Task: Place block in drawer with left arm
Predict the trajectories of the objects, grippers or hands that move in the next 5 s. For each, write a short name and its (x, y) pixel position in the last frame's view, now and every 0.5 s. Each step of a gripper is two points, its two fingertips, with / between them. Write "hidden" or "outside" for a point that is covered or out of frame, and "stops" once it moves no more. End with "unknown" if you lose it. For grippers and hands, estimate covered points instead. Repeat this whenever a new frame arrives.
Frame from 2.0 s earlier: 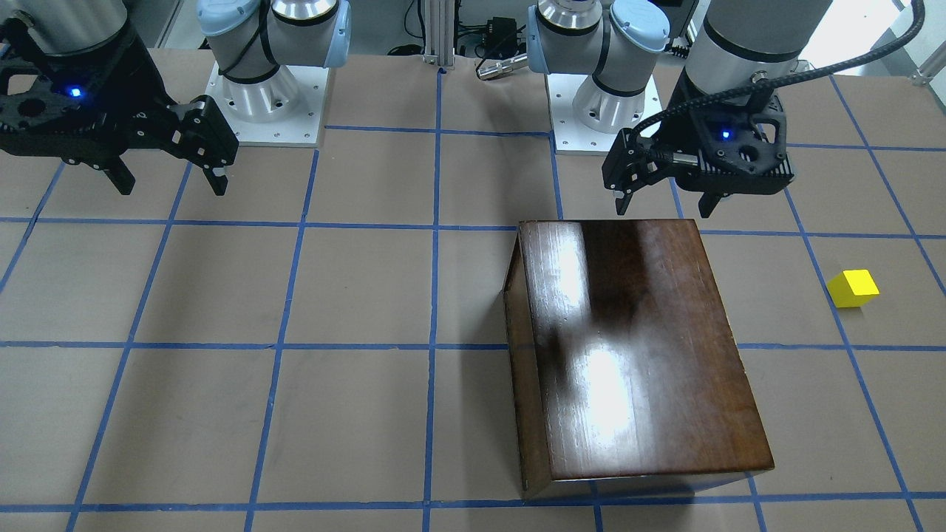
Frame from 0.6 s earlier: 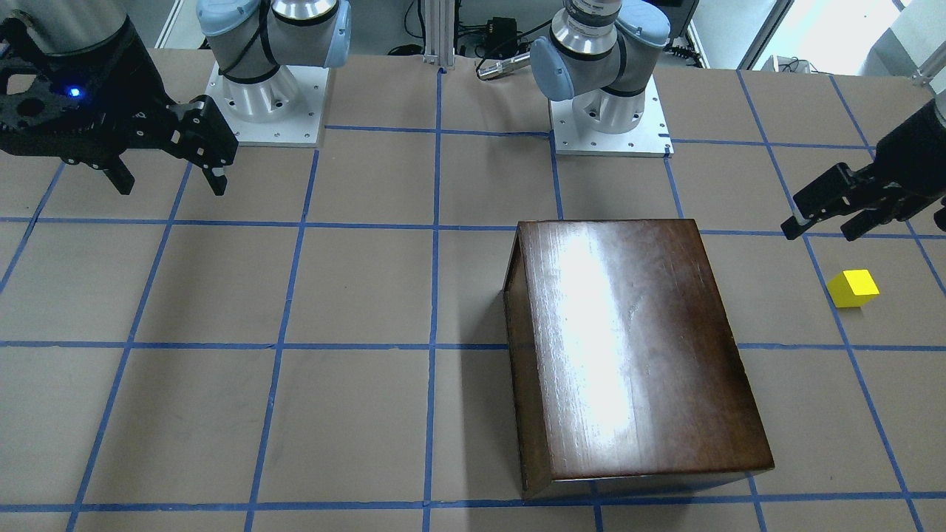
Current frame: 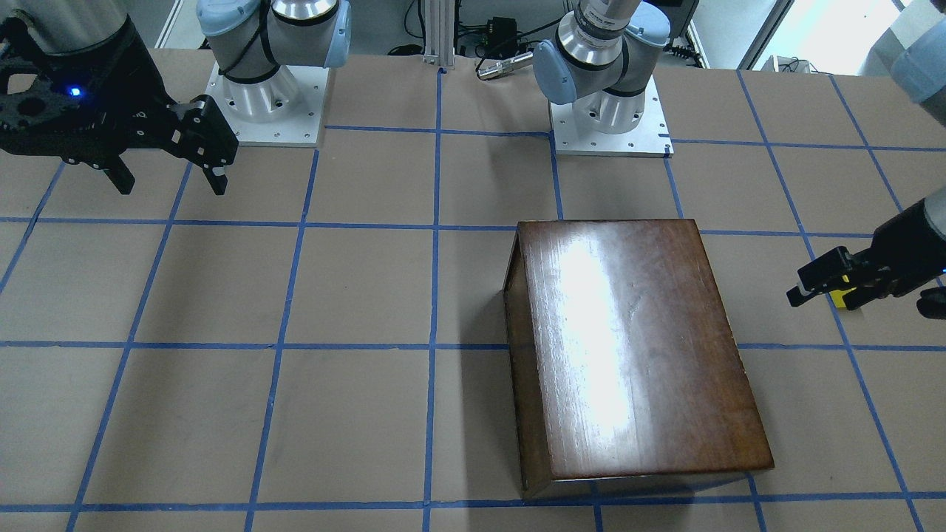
light wooden drawer with dark front: hidden hidden hidden hidden hidden hidden hidden hidden hidden (656, 349) (676, 349)
robot's left gripper: (841, 303)/(789, 300) (801, 334)/(750, 328) (784, 344)/(735, 338) (772, 342)/(725, 336) (768, 342)/(722, 336) (763, 344)/(717, 337) (765, 346)/(720, 339) (766, 346)/(720, 339) (767, 351)/(721, 343) (778, 354)/(731, 345) (800, 348)/(752, 342)

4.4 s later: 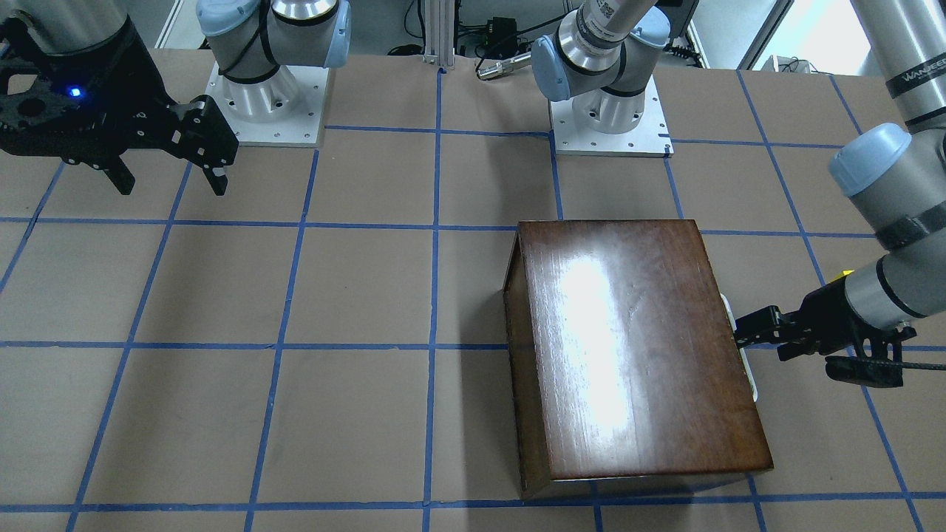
light wooden drawer with dark front: (653, 349) (673, 349) (693, 349) (711, 349) (720, 348) (728, 348) stops
robot's left gripper: (775, 354)/(728, 345) (798, 348)/(750, 342) (813, 344)/(766, 340) (832, 340)/(787, 338) (845, 333)/(801, 333) (851, 330)/(808, 331) (860, 328)/(817, 328) (889, 316)/(843, 311) (920, 289)/(871, 270) (919, 285)/(873, 251) (906, 292)/(867, 253)

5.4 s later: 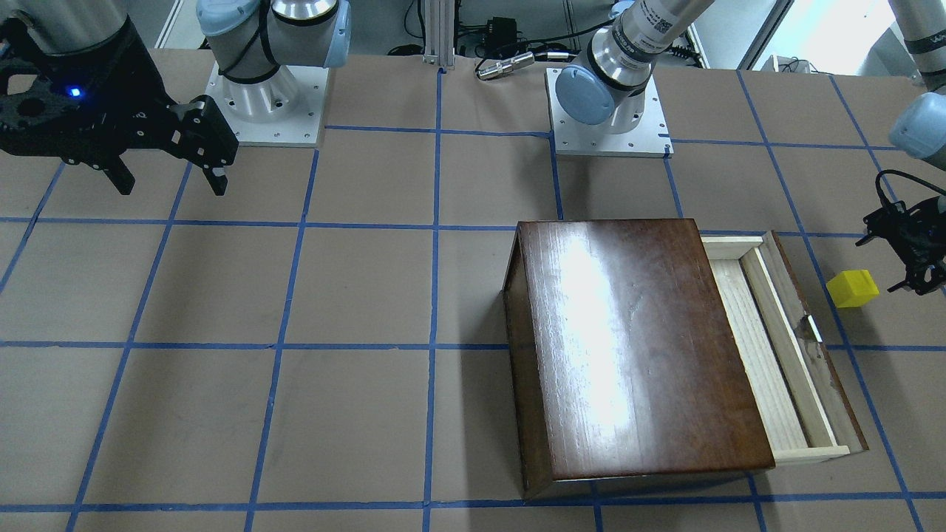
yellow block: (853, 288) (853, 288) (853, 288) (853, 288) (852, 289) (852, 291) (859, 286) (869, 280) (878, 273) (876, 277) (874, 281)
robot's left gripper: (890, 288)/(860, 246) (879, 293)/(854, 251) (872, 300)/(849, 257) (872, 307)/(849, 265) (863, 307)/(842, 267) (863, 309)/(845, 274) (859, 306)/(846, 283) (859, 302)/(847, 279) (887, 289)/(873, 264) (916, 290)/(900, 261) (871, 307)/(855, 274)

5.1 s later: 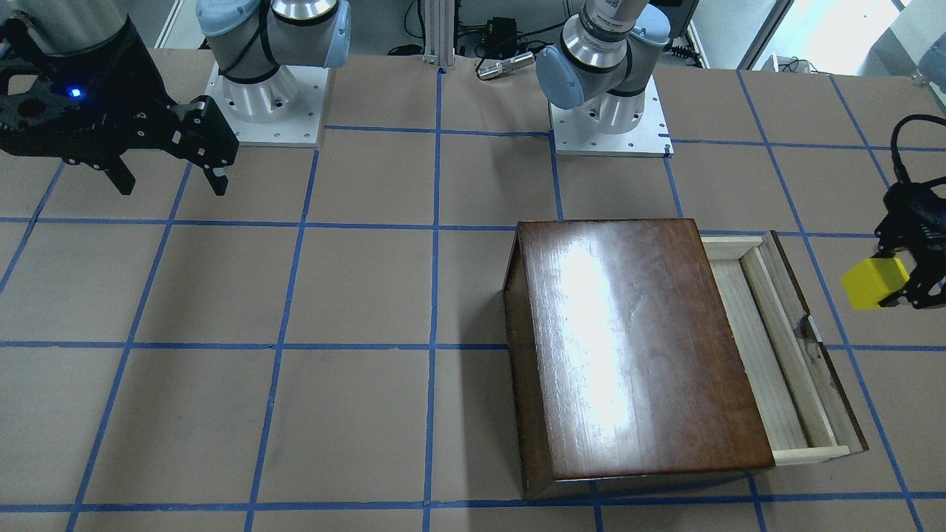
yellow block: (874, 282) (833, 299) (793, 316) (766, 326) (759, 329) (757, 333) stops
robot's left gripper: (846, 314)/(831, 280) (792, 334)/(780, 299) (780, 342)/(770, 308) (773, 348)/(764, 313) (765, 349)/(756, 315) (753, 354)/(743, 321) (758, 359)/(744, 317) (785, 353)/(760, 296) (764, 302)/(720, 248) (708, 249)/(648, 206) (713, 232)/(638, 206)

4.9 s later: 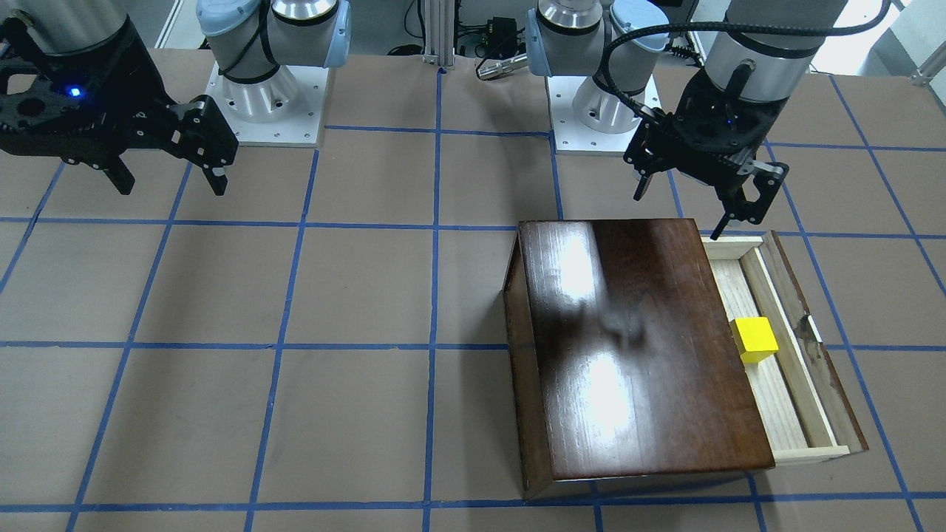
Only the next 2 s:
robot's left gripper: (711, 235)/(639, 202) (713, 222)/(637, 212) (704, 209)/(633, 209) stops

